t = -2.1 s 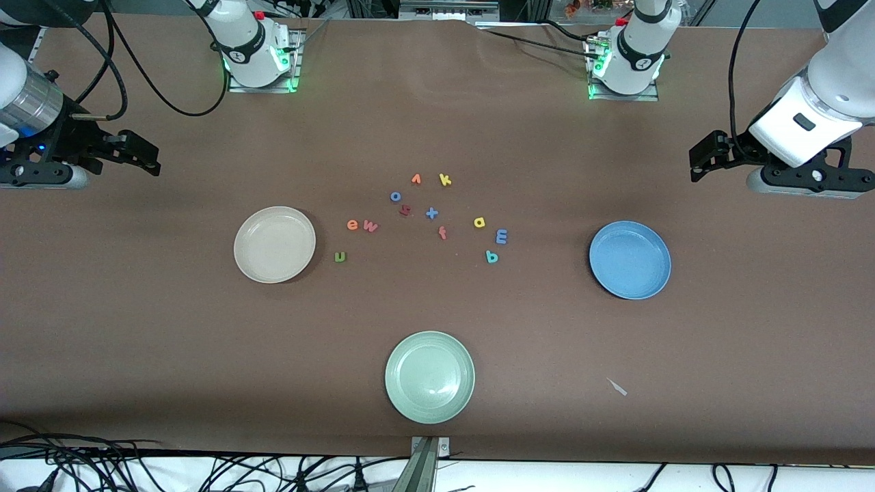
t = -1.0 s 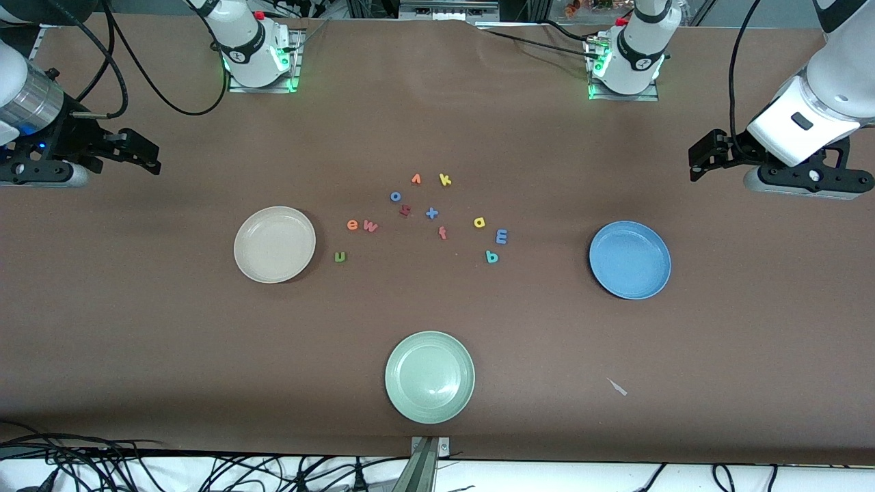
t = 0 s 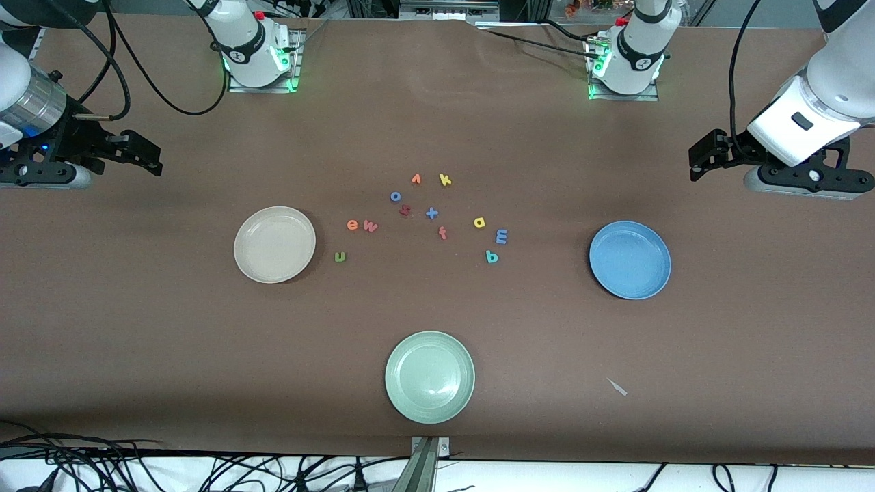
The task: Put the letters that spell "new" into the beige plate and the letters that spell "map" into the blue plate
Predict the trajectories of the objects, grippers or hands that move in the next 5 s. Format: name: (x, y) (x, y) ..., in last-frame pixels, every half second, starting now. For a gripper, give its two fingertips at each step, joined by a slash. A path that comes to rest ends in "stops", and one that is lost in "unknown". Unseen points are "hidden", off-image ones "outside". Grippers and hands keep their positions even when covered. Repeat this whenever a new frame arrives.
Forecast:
robot's left gripper: (694, 176)/(751, 181) (694, 175)/(751, 181) (694, 176)/(751, 181) (694, 176)/(751, 181) (694, 176)/(751, 181) (694, 176)/(751, 181) (696, 176)/(753, 181) (701, 177)/(758, 182) (679, 197)/(732, 202) (624, 220)/(669, 225) (522, 237)/(562, 242)
robot's right gripper: (105, 170)/(158, 171) (106, 170)/(158, 171) (105, 170)/(158, 171) (106, 170)/(158, 171) (105, 170)/(158, 171) (105, 170)/(158, 171) (106, 170)/(159, 172) (107, 171)/(159, 172) (120, 174)/(172, 173) (212, 203)/(259, 202) (291, 245)/(332, 245)

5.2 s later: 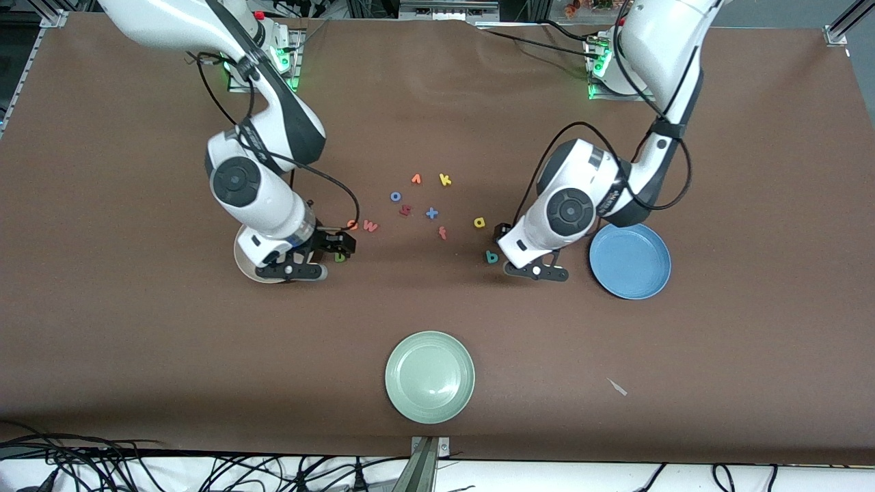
robot's left gripper: (505, 238)/(542, 243) (487, 229)/(519, 233) (491, 234)/(518, 239) (498, 237)/(508, 239) (538, 237)/(549, 238) (636, 258)/(647, 260) (630, 261)/(646, 264) (626, 258)/(665, 264) (548, 273)/(586, 269) (483, 280)/(515, 271) (475, 267)/(508, 258)
robot's right gripper: (308, 253)/(347, 254) (327, 253)/(363, 258) (328, 252)/(362, 258) (325, 252)/(359, 257) (322, 255)/(354, 259) (326, 256)/(352, 258) (331, 257)/(351, 258) (334, 257)/(349, 258) (335, 259)/(345, 259) (293, 255)/(304, 255) (284, 251)/(294, 250)

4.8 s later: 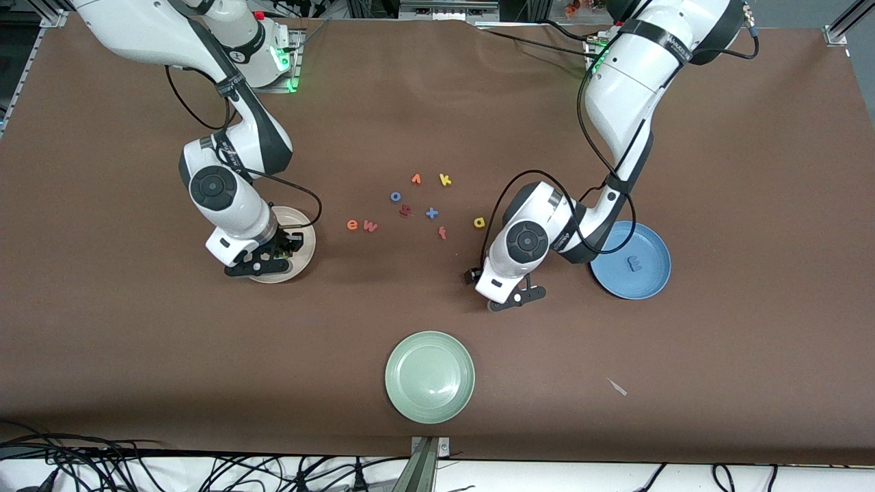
robot's left gripper: (476, 278)/(509, 268) (476, 259)/(504, 252) (480, 260)/(503, 255) (485, 258)/(497, 256) (510, 263)/(521, 261) (607, 269)/(619, 268) (622, 267)/(633, 266) (605, 262)/(639, 260) (535, 239)/(572, 231) (471, 222)/(506, 217) (463, 229)/(496, 225)
robot's right gripper: (279, 254)/(289, 253) (271, 247)/(299, 245) (305, 225)/(342, 227) (324, 216)/(358, 218) (327, 218)/(361, 219) (326, 223)/(360, 222) (328, 224)/(360, 223) (332, 225)/(362, 224) (337, 227)/(359, 225) (342, 226)/(359, 225) (346, 227)/(356, 226)

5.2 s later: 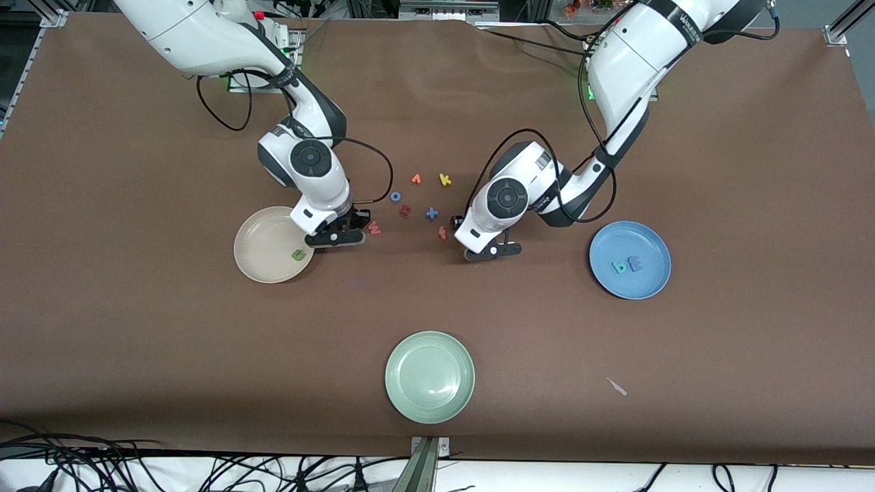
robot's left gripper: (461, 226)/(492, 222) (462, 224)/(490, 220) (470, 223)/(481, 222) (480, 220)/(490, 218) (551, 237)/(562, 235) (622, 254)/(634, 253) (601, 255)/(612, 255) (598, 263)/(627, 261) (637, 258)/(680, 255) (690, 216)/(746, 210) (720, 165)/(778, 160)
robot's right gripper: (342, 232)/(352, 232) (306, 252)/(317, 250) (285, 256)/(296, 253) (278, 249)/(305, 244) (316, 231)/(354, 228) (352, 226)/(387, 220) (355, 229)/(389, 224) (358, 231)/(389, 226) (363, 232)/(387, 227) (370, 232)/(381, 230) (346, 247)/(356, 245)

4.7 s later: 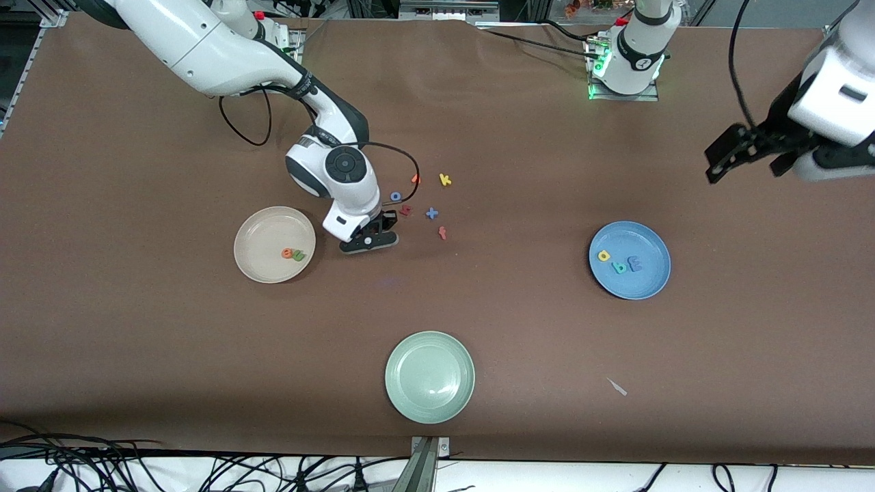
robot's right gripper: (368, 235)/(378, 233) (317, 259)/(328, 256) (279, 256)/(289, 253) (272, 250)/(297, 241) (261, 249)/(298, 236) (236, 232)/(276, 220) (177, 196)/(224, 189) (126, 145)/(181, 141) (80, 129)/(139, 129) (74, 138)/(131, 138) (77, 148)/(134, 148)

